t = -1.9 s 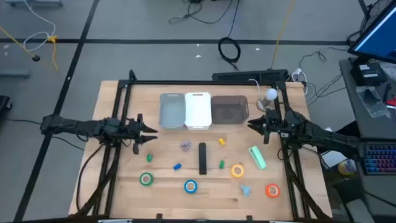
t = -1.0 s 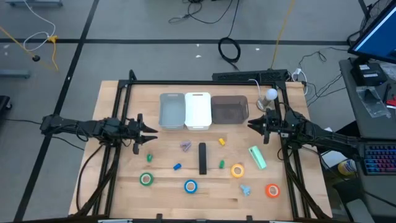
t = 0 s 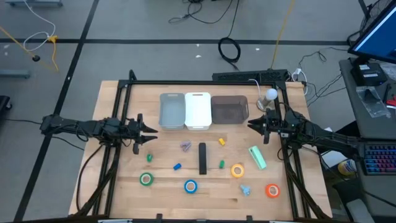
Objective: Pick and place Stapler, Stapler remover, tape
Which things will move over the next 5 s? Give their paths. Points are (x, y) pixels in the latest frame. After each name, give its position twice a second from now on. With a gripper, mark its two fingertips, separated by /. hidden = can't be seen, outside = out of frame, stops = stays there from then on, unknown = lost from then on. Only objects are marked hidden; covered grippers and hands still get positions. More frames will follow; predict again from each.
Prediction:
robot's left gripper: (158, 133)/(158, 137) (158, 133)/(158, 137) (157, 129)/(157, 134) (157, 127)/(157, 131) (157, 127)/(157, 132) (157, 123)/(158, 128) stops
robot's right gripper: (248, 125)/(248, 122) (248, 123)/(248, 121) (249, 123)/(249, 121) (253, 130)/(253, 128) (264, 149)/(266, 147) (268, 154)/(271, 153) (267, 155)/(270, 155) (260, 171)/(267, 171) (260, 167)/(267, 167) (261, 164)/(268, 164) (258, 159)/(265, 158)

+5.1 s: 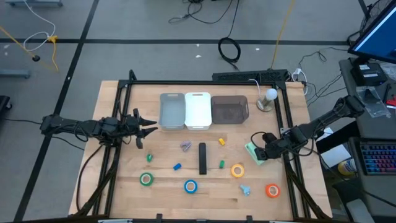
mint green stapler: (255, 154) (255, 154) (255, 153) (256, 151) (256, 149) (256, 148) (254, 146) (242, 139) (220, 129) (208, 121) (207, 123)
robot's left gripper: (157, 123)/(158, 128) (157, 123)/(158, 128) (157, 122)/(158, 127) (156, 120)/(158, 125) (156, 120)/(158, 125) (156, 119)/(157, 124) (150, 110)/(151, 115) (158, 110)/(159, 115) (176, 113)/(177, 118) (188, 112)/(189, 118) (197, 113)/(198, 119)
robot's right gripper: (258, 159)/(265, 158) (257, 160)/(263, 158) (256, 159)/(263, 157) (258, 159)/(264, 156) (258, 157)/(265, 154) (262, 158)/(266, 157) (260, 157)/(263, 155) (246, 148)/(249, 145) (223, 133)/(225, 129) (210, 126)/(212, 121) (213, 129)/(214, 124)

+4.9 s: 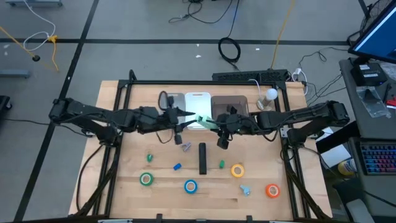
mint green stapler: (207, 123) (208, 124) (209, 125) (208, 126) (206, 127) (206, 127) (206, 127) (206, 127) (206, 127) (205, 127) (196, 119)
robot's left gripper: (196, 113)/(197, 119) (204, 114)/(205, 121) (203, 117)/(203, 128) (206, 119)/(205, 130) (208, 120)/(207, 131) (209, 121)/(207, 131) (209, 122)/(209, 130) (208, 122)/(207, 129) (208, 123)/(207, 129) (207, 124)/(206, 129) (199, 118)/(199, 123)
robot's right gripper: (212, 128)/(213, 123) (214, 129)/(215, 124) (214, 129)/(216, 124) (213, 131)/(214, 126) (211, 132)/(213, 127) (211, 132)/(213, 127) (211, 132)/(213, 127) (211, 132)/(213, 128) (211, 132)/(213, 127) (211, 133)/(213, 127) (214, 136)/(217, 127)

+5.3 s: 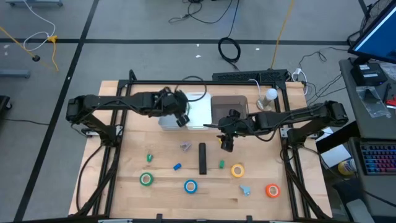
mint green stapler: (182, 108) (171, 106) (170, 107) (171, 106) (172, 105) (172, 105) (173, 107) (175, 108) stops
robot's left gripper: (182, 102)/(185, 107) (166, 98)/(171, 100) (168, 101)/(173, 102) (170, 103)/(175, 105) (172, 102)/(176, 104) (172, 102)/(176, 104) (173, 105)/(177, 107) (173, 104)/(178, 107) (163, 103)/(169, 106) stops

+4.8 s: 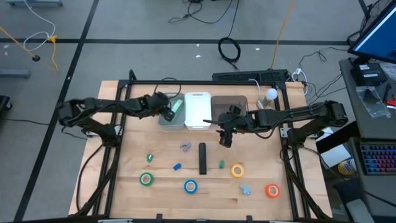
robot's left gripper: (164, 104)/(169, 108) (168, 106)/(173, 110) (171, 105)/(175, 109) (170, 108)/(174, 113) (172, 110)/(176, 114) (164, 106)/(169, 110) (176, 117)/(178, 123) (181, 125)/(183, 132) (203, 135)/(206, 142) (207, 141)/(214, 146) (202, 149)/(209, 150)
robot's right gripper: (216, 130)/(219, 122) (216, 130)/(219, 121) (216, 130)/(219, 121) (216, 130)/(219, 121) (216, 130)/(219, 121) (219, 130)/(221, 121) (230, 123)/(233, 115) (242, 127)/(245, 120) (254, 134)/(254, 126) (258, 133)/(257, 125) (260, 136)/(259, 127)

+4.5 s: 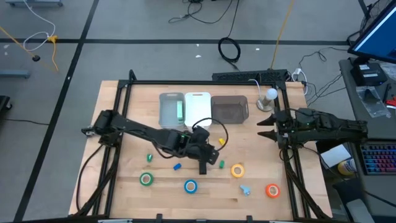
black stapler: (202, 159) (202, 159) (202, 159) (202, 159) (202, 159) (202, 159) (202, 159) (202, 159) (205, 154) (185, 124) (170, 105)
robot's left gripper: (207, 141)/(214, 146) (202, 149)/(209, 150) (201, 151)/(208, 152) (200, 156)/(207, 156) (199, 155)/(206, 155) (198, 157)/(206, 158) (200, 161)/(207, 162) (201, 163)/(206, 164) (204, 157)/(210, 158) (176, 124)/(182, 125) (163, 102)/(169, 103)

